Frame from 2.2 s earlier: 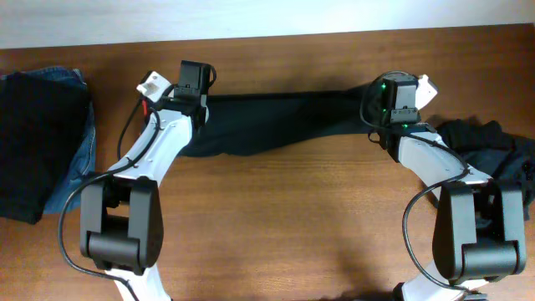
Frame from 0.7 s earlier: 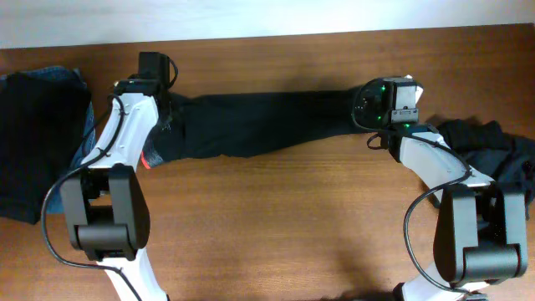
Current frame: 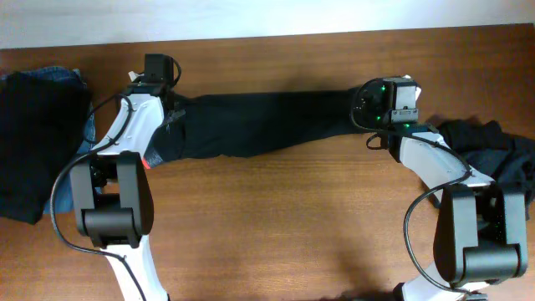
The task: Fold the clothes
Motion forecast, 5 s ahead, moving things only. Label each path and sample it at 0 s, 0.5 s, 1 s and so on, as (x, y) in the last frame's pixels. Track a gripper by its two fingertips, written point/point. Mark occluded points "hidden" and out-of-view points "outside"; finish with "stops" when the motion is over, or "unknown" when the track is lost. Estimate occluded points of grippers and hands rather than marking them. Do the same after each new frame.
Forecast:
robot's left gripper: (154, 118)/(162, 115) (159, 118)/(160, 118) (155, 95)/(158, 94) (156, 115)/(170, 113) (160, 114)/(173, 112) (165, 122)/(173, 121) (168, 116)/(168, 116) (158, 115)/(176, 112) (163, 124)/(181, 122) (175, 125)/(175, 125) (170, 93)/(170, 93)

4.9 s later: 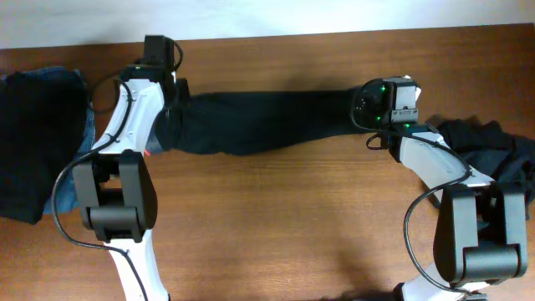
black leggings with grey and red waistband: (255, 120) (257, 112) (257, 111) (257, 111) (258, 111) (261, 110) (263, 109) stops
robot's left gripper: (171, 103)/(171, 103) (161, 76)/(170, 75) (147, 102)/(185, 98) (153, 113)/(190, 109) stops
robot's right gripper: (362, 103)/(393, 120) (362, 103)/(393, 120) (363, 106)/(396, 120) (365, 118)/(393, 118) (375, 117)/(383, 115) (391, 85)/(391, 85) (390, 91)/(420, 83) (385, 109)/(421, 112) (401, 97)/(435, 106) (391, 106)/(421, 115) (399, 109)/(401, 109)

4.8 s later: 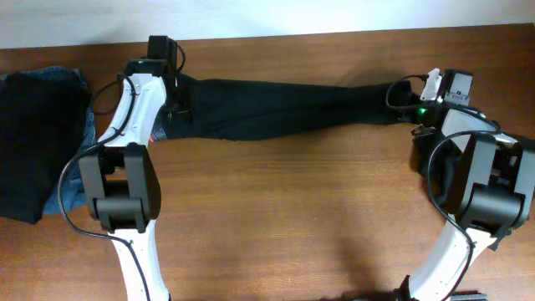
black leggings with grey and red waistband: (266, 108) (262, 107) (250, 107) (237, 109) stops
robot's left gripper: (155, 114)/(191, 108) (150, 100)/(188, 93) (126, 83)/(165, 72) (109, 85)/(147, 69) stops
robot's right gripper: (399, 106)/(411, 111) (395, 106)/(395, 106) (337, 83)/(337, 83) (266, 100)/(266, 100) (243, 105)/(270, 96) (245, 120)/(278, 107) (240, 119)/(262, 109) (241, 117)/(245, 116) (241, 94)/(242, 93) (234, 110)/(264, 95) (235, 122)/(249, 114)

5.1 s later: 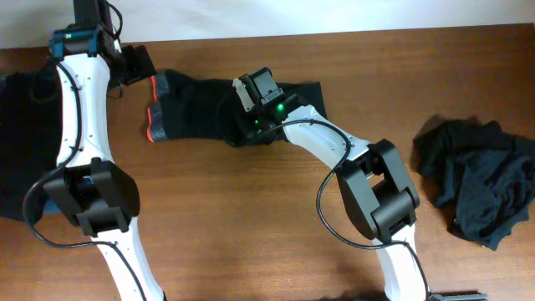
black leggings with grey and red waistband: (236, 110) (235, 109) (234, 109) (234, 109) (234, 109) (234, 109) (234, 109) (234, 109) (248, 109) (269, 110) (269, 110)
robot's left gripper: (109, 88)/(147, 72) (109, 88)/(147, 72) (109, 88)/(147, 72) (109, 88)/(147, 72) (114, 90)/(152, 75) (121, 90)/(160, 75) (121, 90)/(160, 76) (121, 90)/(160, 75) (121, 90)/(160, 76) (134, 89)/(173, 76) (169, 107)/(201, 93)
robot's right gripper: (237, 122)/(250, 114) (241, 113)/(243, 112) (238, 89)/(239, 89) (238, 106)/(269, 91) (309, 76)/(338, 78) (307, 95)/(335, 100) (304, 106)/(331, 112) (297, 111)/(312, 114) (318, 113)/(321, 114) (334, 110)/(360, 120) (338, 99)/(366, 109)

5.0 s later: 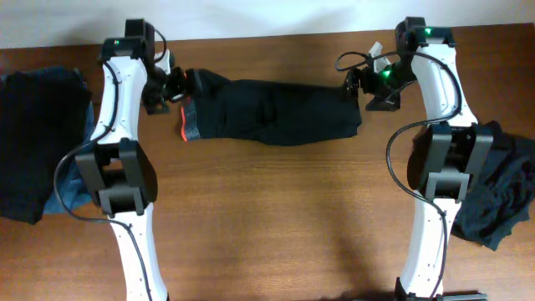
black leggings with grey and red waistband: (269, 110) (269, 110) (277, 111) (268, 113) (245, 114) (240, 116) (230, 114) (218, 114) (235, 113) (260, 114) (271, 114)
robot's left gripper: (169, 107)/(201, 93) (177, 115)/(202, 100) (209, 109)/(215, 106) (195, 116)/(195, 115) (168, 104)/(169, 104) (173, 95)/(174, 95) (153, 95)/(153, 95) (135, 88)/(135, 88) (204, 67)/(205, 67) (270, 73)/(271, 73) (280, 94)/(281, 95)
robot's right gripper: (338, 99)/(366, 109) (339, 98)/(367, 108) (339, 99)/(367, 108) (340, 100)/(369, 109) (346, 103)/(376, 111) stops

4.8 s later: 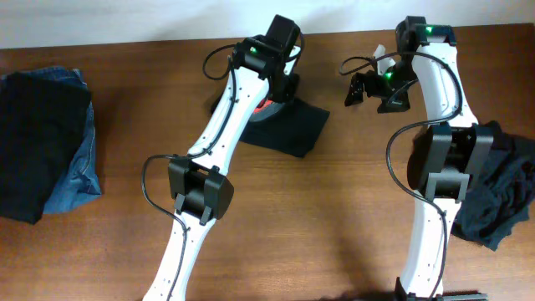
black leggings with grey and red waistband: (271, 115) (271, 113) (271, 113) (271, 113) (271, 113) (271, 113) (276, 114) (284, 116) (290, 118) (294, 117) (301, 120)
robot's left gripper: (281, 92)/(282, 92) (290, 100)/(307, 106) (290, 101)/(320, 112) (213, 73)/(247, 76) (188, 82)/(221, 81) (204, 83)/(233, 89) (222, 101)/(246, 108) (253, 126)/(261, 130) (257, 116)/(273, 116) (264, 111)/(280, 110) (276, 118)/(277, 118)
robot's right gripper: (347, 105)/(378, 112) (347, 101)/(378, 108) (355, 100)/(386, 108) (356, 97)/(386, 113) (357, 81)/(396, 98) (359, 87)/(398, 105) (352, 84)/(392, 100) (352, 83)/(392, 99) stops

